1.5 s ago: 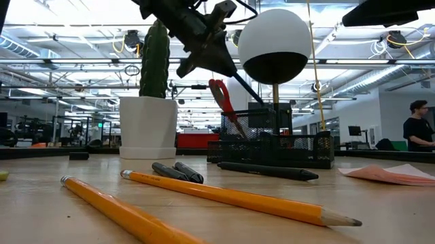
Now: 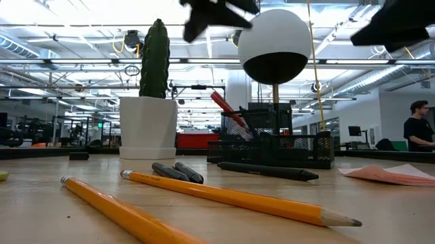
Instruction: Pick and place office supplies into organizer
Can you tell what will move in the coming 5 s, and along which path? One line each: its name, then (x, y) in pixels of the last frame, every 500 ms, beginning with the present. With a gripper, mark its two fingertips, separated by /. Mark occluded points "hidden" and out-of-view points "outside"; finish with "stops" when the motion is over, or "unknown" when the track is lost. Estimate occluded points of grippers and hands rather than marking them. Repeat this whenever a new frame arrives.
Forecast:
black pen: (267, 171) (267, 171) (268, 171) (266, 169) (256, 158) (245, 147) (245, 106) (272, 31) (260, 15) (265, 0) (259, 1)
black pen: (188, 172) (188, 172) (188, 172) (187, 172) (179, 173) (171, 173) stops
black pen: (169, 172) (169, 172) (169, 172) (166, 173) (149, 175) (132, 177) stops
yellow pencil: (237, 198) (237, 198) (237, 198) (235, 198) (230, 197) (224, 197) stops
robot's left gripper: (252, 26)/(258, 13) outside outside outside outside outside (181, 12)/outside (197, 15)/outside outside stops
robot's right gripper: (372, 23)/(356, 36) (319, 83)/(310, 91) (289, 123)/(291, 118) (288, 181)/(291, 173) (292, 187)/(293, 182) (289, 164)/(289, 162) (297, 112)/(297, 111) (340, 34)/(339, 35) (314, 21)/(313, 22) (298, 3)/(297, 5) (283, 10)/(283, 11)

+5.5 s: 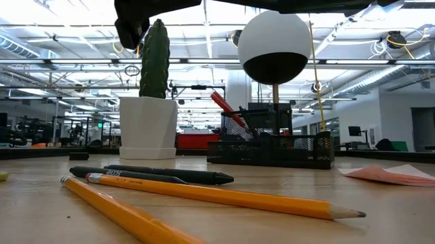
black pen: (253, 1) (252, 0) (250, 8) (247, 32) (245, 60) (243, 88) (245, 117) stops
robot's left gripper: outside outside outside (231, 30)/(232, 26) (232, 35)/(234, 32) (234, 73)/(237, 71) (240, 69)/(246, 63) (248, 29)/(254, 17) outside (168, 5)/outside outside
robot's right gripper: (282, 8)/(282, 9) (282, 6)/(282, 8) (345, 0)/(329, 7) outside (392, 25)/(371, 32) (392, 20)/(371, 27) (393, 19)/(371, 27) (401, 47)/(372, 57) (314, 119)/(299, 122) (247, 158)/(246, 153) (224, 183)/(226, 176)

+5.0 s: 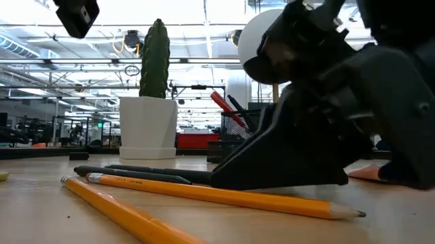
black pen: (169, 174) (168, 172) (167, 172) (181, 129) (205, 58) (224, 0) hidden hidden hidden (222, 24) (230, 53)
robot's left gripper: outside outside outside outside outside (168, 3)/outside outside outside outside (199, 0)/outside (218, 38)/(220, 35)
robot's right gripper: (224, 183)/(226, 176) (219, 197)/(225, 189) (223, 199)/(224, 198) (239, 152)/(240, 151) (259, 65)/(259, 66) (252, 6)/(251, 8) outside outside outside outside outside

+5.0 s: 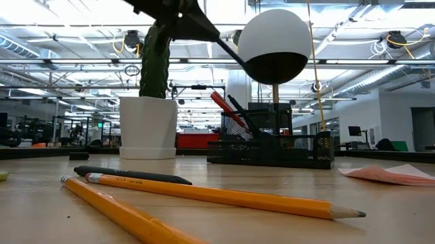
black pen: (230, 53) (247, 81) (256, 99) (251, 113) stops
black pen: (132, 177) (132, 177) (132, 177) (132, 177) (132, 177) (132, 177) (132, 177) (132, 177) (132, 177) (131, 177) (152, 172)
yellow pencil: (223, 197) (223, 197) (223, 197) (223, 197) (223, 197) (223, 197) (223, 197) (222, 196) (215, 194) (201, 192) (206, 185)
robot's left gripper: (218, 38)/(220, 35) (239, 64)/(241, 62) (247, 77)/(252, 73) (253, 69)/(259, 62) (253, 31)/(261, 21) outside (137, 4)/outside outside outside outside outside
robot's right gripper: outside outside outside outside (363, 0)/(359, 5) (380, 71)/(361, 82) (346, 105)/(332, 111) (306, 178)/(295, 173) (310, 224)/(302, 213) outside/(319, 243) (304, 213)/(304, 213)

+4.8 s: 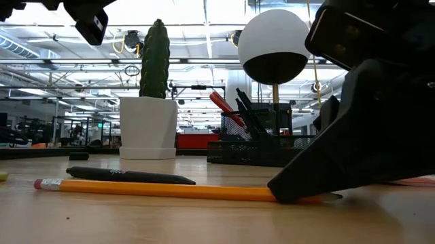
black pen: (130, 176) (186, 165) (211, 162) (221, 161) stops
yellow pencil: (188, 191) (234, 175) (219, 180) (212, 183) (211, 184) (211, 183) (213, 183) (219, 181) (222, 180) (216, 180) (211, 168)
robot's left gripper: outside outside outside outside outside stops
robot's right gripper: (314, 239)/(313, 238) (296, 172)/(296, 172) (282, 117)/(282, 117) (296, 136)/(289, 138) (297, 236)/(289, 218) outside/(305, 243) (303, 234)/(302, 233) (284, 199)/(284, 199) (295, 213)/(292, 208) (294, 224)/(292, 220) (283, 224)/(283, 223)

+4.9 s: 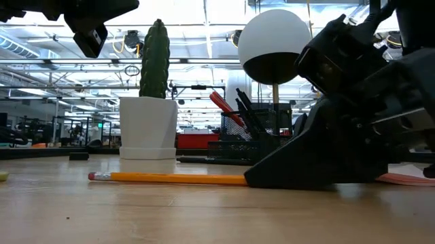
yellow pencil: (211, 180) (213, 122) (213, 66) (210, 35) (209, 28) (208, 14) (206, 10) (205, 13) (202, 15) (201, 18) (213, 32)
robot's left gripper: (137, 2)/outside outside outside outside outside (141, 3)/outside (141, 4)/outside outside outside (158, 0)/outside (182, 18)/(183, 16)
robot's right gripper: (288, 230)/(288, 229) (266, 168)/(266, 168) (248, 56)/(248, 57) (233, 45)/(234, 45) (233, 39)/(233, 39) (233, 21)/(233, 22) (230, 17)/(230, 18) (228, 21)/(228, 22) (226, 22)/(227, 25) (250, 6)/(250, 12) outside

